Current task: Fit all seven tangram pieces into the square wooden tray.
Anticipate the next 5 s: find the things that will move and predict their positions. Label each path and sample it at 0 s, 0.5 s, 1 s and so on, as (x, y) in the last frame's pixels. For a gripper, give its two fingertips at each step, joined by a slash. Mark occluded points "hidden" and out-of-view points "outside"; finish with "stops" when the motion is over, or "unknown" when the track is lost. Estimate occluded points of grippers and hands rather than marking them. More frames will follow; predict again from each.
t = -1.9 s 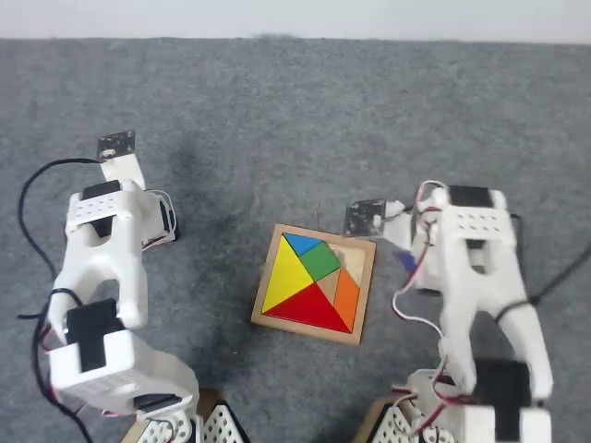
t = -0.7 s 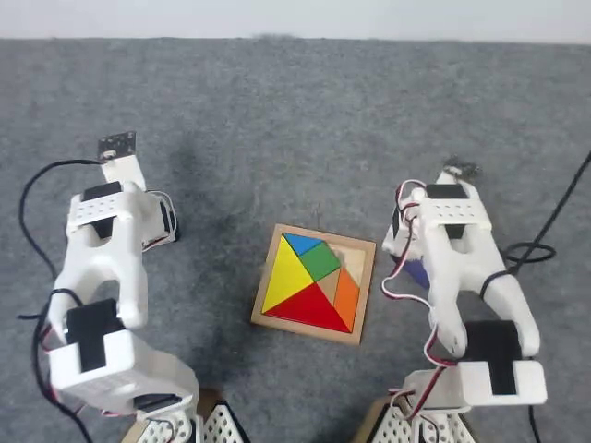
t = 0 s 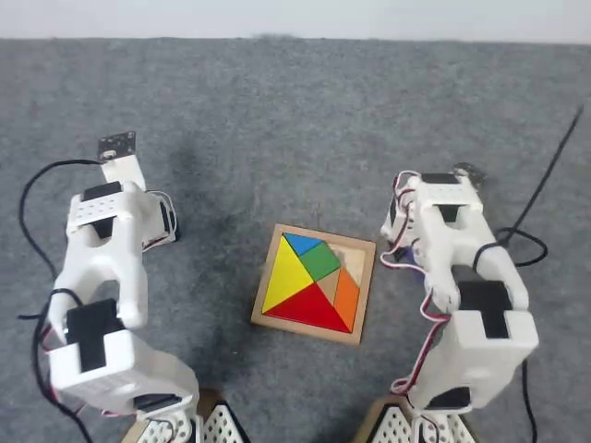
purple triangle tangram piece: (430, 263) (474, 254) (480, 253) (486, 252) (499, 253) (508, 255) (509, 255) hidden hidden (516, 250) (509, 250)
right gripper: (424, 260)/(404, 253) (484, 245)/(464, 232) (489, 245)/(468, 231) (494, 245)/(471, 231) (504, 249)/(480, 239) (517, 250)/(496, 238) (522, 249)/(504, 232) (514, 250)/(493, 237) (515, 252)/(492, 242) (528, 248)/(510, 230) (527, 247)/(510, 231)

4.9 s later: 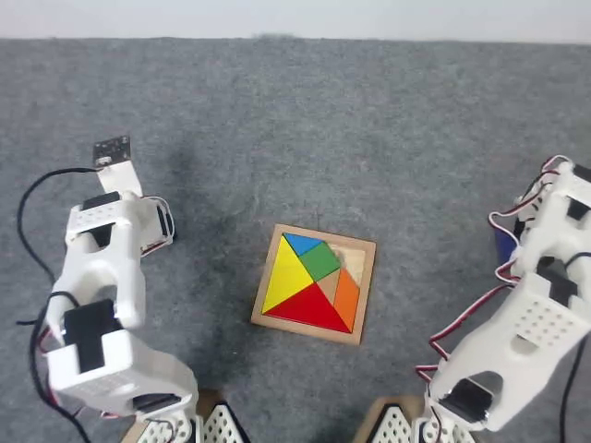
purple triangle tangram piece: (514, 249) (488, 255) (466, 260) (464, 260) (464, 261) (464, 260) (463, 257) (462, 253) (460, 249) (455, 252) (441, 260)
right gripper: (534, 248)/(517, 230) (501, 242)/(482, 238) (475, 237)/(454, 242) (474, 241)/(452, 239) (472, 260)/(446, 257) (472, 260)/(446, 257) (470, 256)/(445, 252) (467, 249)/(445, 245) (465, 242)/(446, 239) (459, 245)/(440, 242) (447, 251)/(427, 250)

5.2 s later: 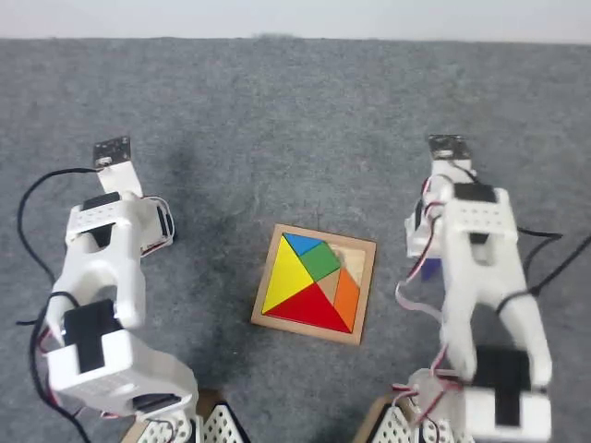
purple triangle tangram piece: (437, 262) (390, 261) (375, 260) (360, 260) (352, 259) stops
left gripper: (155, 242)/(172, 238) (155, 242)/(172, 238) (156, 242)/(172, 238) (157, 242)/(173, 238) (157, 242)/(173, 238) (157, 242)/(173, 238) (157, 242)/(173, 238) (157, 242)/(174, 238) (157, 242)/(174, 238) (145, 240)/(165, 235) (143, 247)/(170, 240)
right gripper: (442, 254)/(423, 253) (394, 251)/(376, 255) (379, 250)/(361, 256) (364, 250)/(347, 258) (357, 248)/(341, 257) (359, 246)/(342, 255) (360, 245)/(344, 252) (361, 246)/(344, 254) (364, 244)/(348, 251) (429, 265)/(410, 270) (437, 281)/(419, 285)

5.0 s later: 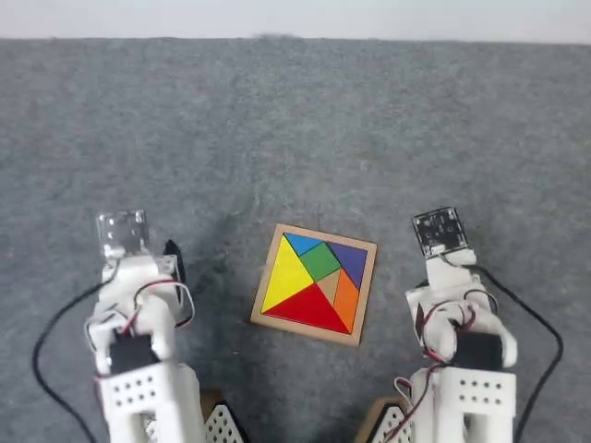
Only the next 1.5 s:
left gripper: (143, 247)/(170, 241) (163, 256)/(191, 251) (181, 276)/(209, 275) (182, 281)/(210, 280)
right gripper: (438, 281)/(419, 286) (441, 296)/(423, 300) (448, 300)/(430, 302) (461, 304)/(442, 305)

